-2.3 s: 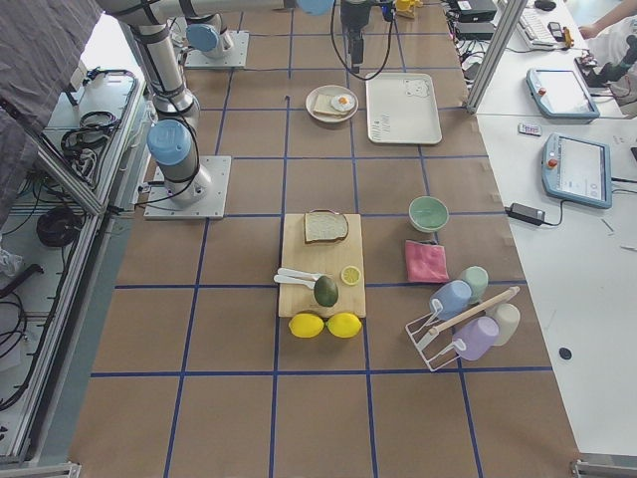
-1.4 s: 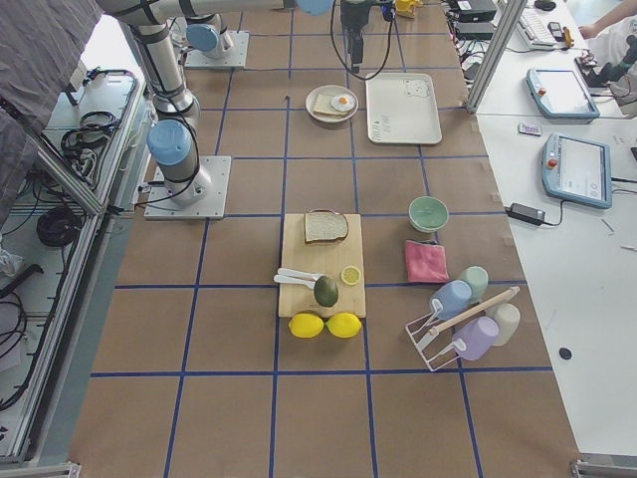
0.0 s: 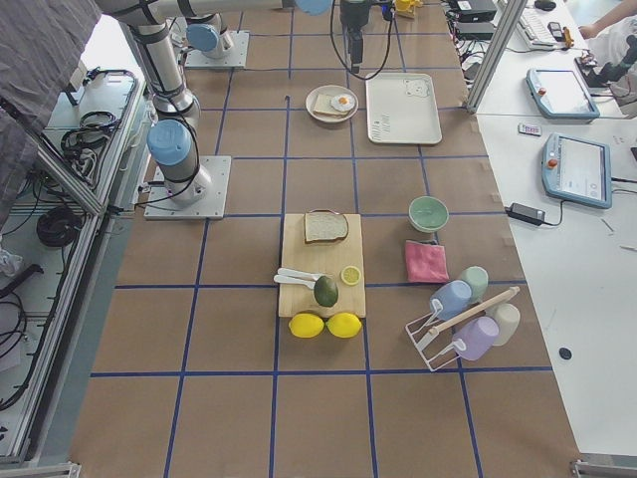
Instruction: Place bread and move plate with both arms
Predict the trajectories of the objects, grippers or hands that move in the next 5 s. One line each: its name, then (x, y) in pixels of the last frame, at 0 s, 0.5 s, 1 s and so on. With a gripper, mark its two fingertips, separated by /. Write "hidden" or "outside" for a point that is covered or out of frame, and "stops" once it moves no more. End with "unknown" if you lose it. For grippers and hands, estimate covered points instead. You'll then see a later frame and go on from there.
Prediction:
robot's right gripper: (353, 54)/(356, 72) (353, 56)/(356, 74) (354, 63)/(357, 81) (355, 80)/(357, 100) (351, 133)/(353, 159) (339, 184)/(343, 212) (337, 207)/(341, 236) (336, 210)/(340, 238) stops

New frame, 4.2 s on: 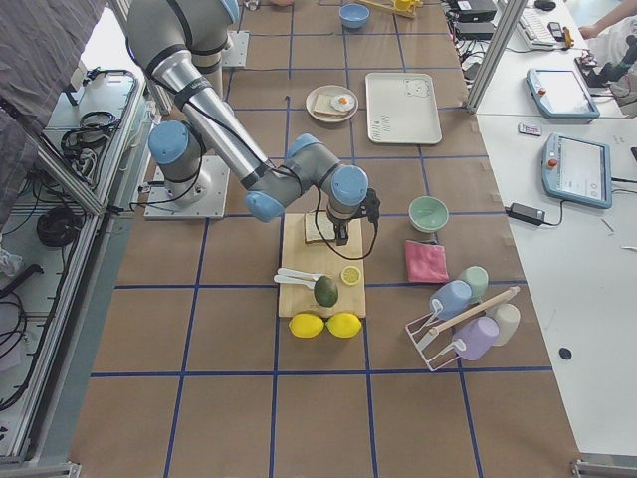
brown-crusted bread slice: (325, 227) (325, 227) (325, 227) (325, 227) (324, 226) (323, 225) (321, 224) (324, 210) (335, 164) (346, 111) (345, 97)
robot's right gripper: (335, 211)/(339, 239) (334, 211)/(338, 239) (333, 214)/(337, 241) (329, 218)/(332, 246) (327, 221)/(330, 245) (324, 231)/(325, 240) (318, 237)/(319, 240) (320, 218)/(320, 220) (342, 171)/(342, 171) (348, 109)/(348, 109) (342, 79)/(342, 79)

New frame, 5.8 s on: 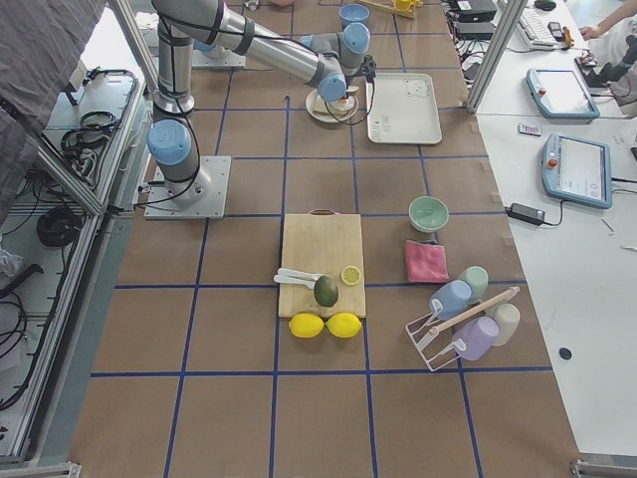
brown-crusted bread slice: (338, 91) (337, 94) (336, 97) (336, 97) (336, 97) (336, 97) (336, 97) (336, 97) (337, 96) (341, 94) (358, 84)
round cream plate: (331, 104) (331, 104) (331, 104) (331, 104) (331, 104) (331, 104) (331, 104) (331, 104) (332, 103) (336, 101) (353, 92)
pale bread slice: (330, 105) (330, 105) (330, 105) (330, 105) (330, 105) (330, 105) (330, 105) (330, 105) (331, 104) (336, 102) (353, 93)
robot's left gripper: outside outside outside outside outside/(342, 8) (335, 47)/(343, 56) (328, 70)/(335, 79) (330, 80)/(335, 88) (332, 87)/(334, 92) (335, 87)/(335, 88) (340, 79)/(340, 80)
robot's right gripper: (339, 94)/(339, 95) (336, 99)/(336, 100) (351, 75)/(356, 92) (361, 58)/(370, 77) (342, 48)/(351, 68) (339, 46)/(348, 66) (341, 49)/(349, 69) stops

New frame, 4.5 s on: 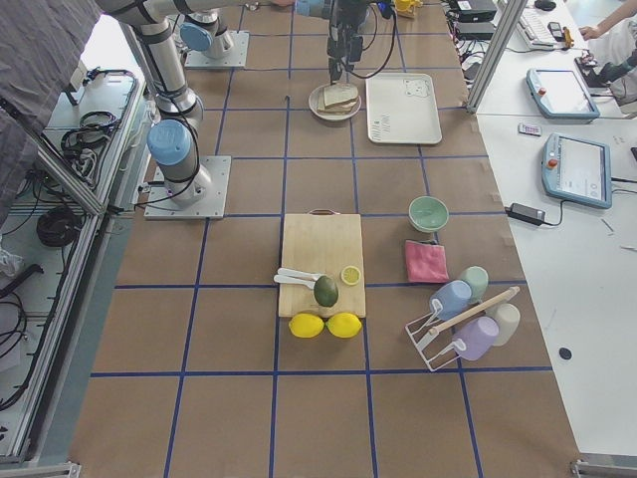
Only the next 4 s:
brown-crusted bread slice: (339, 95) (356, 85) (373, 76) (385, 78) (394, 86) (402, 93) stops
round cream plate: (334, 102) (352, 93) (369, 84) (381, 87) (392, 94) (401, 101) stops
pale bread slice: (334, 103) (352, 94) (369, 85) (381, 88) (391, 95) (400, 102) stops
robot's left gripper: (334, 88)/(335, 89) (339, 80)/(340, 81) (357, 70)/(358, 70) (386, 69)/(386, 69) (393, 81)/(393, 81) (390, 83)/(394, 86) (381, 55)/(390, 61) (353, 11)/(362, 18) outside

